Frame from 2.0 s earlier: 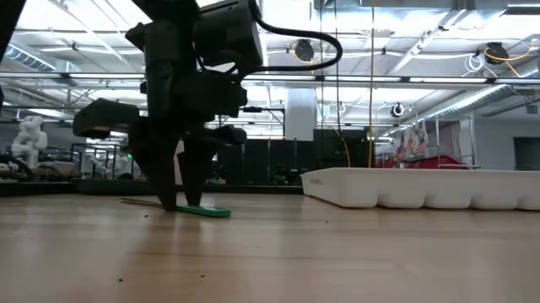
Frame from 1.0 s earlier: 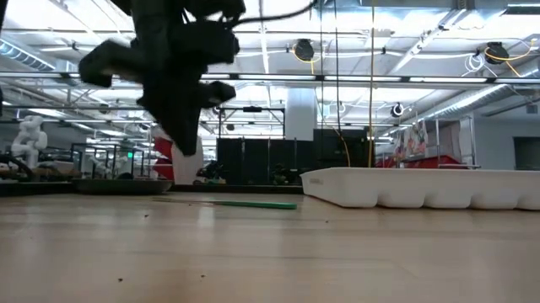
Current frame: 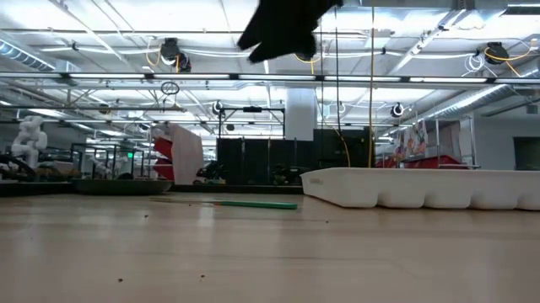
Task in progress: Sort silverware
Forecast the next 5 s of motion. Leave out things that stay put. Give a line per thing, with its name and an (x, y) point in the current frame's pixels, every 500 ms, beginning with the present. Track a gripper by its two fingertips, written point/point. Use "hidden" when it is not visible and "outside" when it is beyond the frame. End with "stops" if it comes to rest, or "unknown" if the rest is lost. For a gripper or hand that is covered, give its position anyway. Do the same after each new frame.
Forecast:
green-handled knife: (227, 203) (227, 203) (228, 203) (230, 203) (231, 202) (231, 202) (231, 202) (231, 202) (231, 202) (231, 202) (240, 191)
robot's right gripper: (246, 46)/(255, 58) (218, 154)/(231, 159) (221, 209)/(235, 210) (233, 215)/(238, 215) (235, 203)/(235, 203) (230, 163)/(230, 164) (228, 178)/(239, 181) (215, 189)/(226, 190) (235, 226)/(244, 221) (251, 233)/(253, 231) (244, 215)/(244, 215)

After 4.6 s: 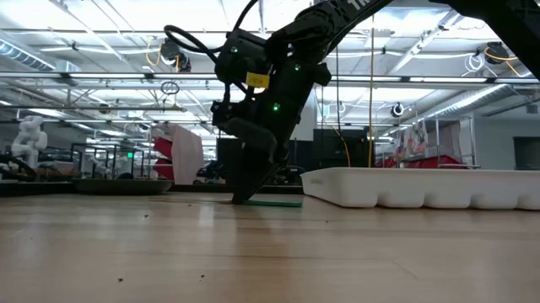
green-handled knife: (231, 202) (242, 189) (252, 175) (287, 81) (337, 29) (377, 40) (381, 99) (368, 142) (370, 167) hidden hidden
robot's right gripper: (254, 233)/(254, 232) (238, 206)/(238, 206) (247, 178)/(247, 178) (274, 101)/(274, 101) (341, 15)/(341, 15) (377, 33)/(377, 33) (376, 98)/(376, 98) (364, 145)/(364, 145) (368, 169)/(368, 169) (376, 190)/(376, 190) (371, 188)/(380, 192)

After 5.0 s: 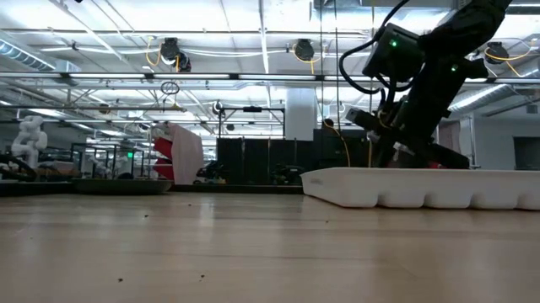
robot's left gripper: outside outside outside outside outside (97, 9)/(90, 0) (102, 45)/(95, 37) stops
robot's right gripper: (371, 188)/(380, 192) (337, 108)/(344, 116) outside outside outside outside outside/(482, 3) outside/(478, 9) stops

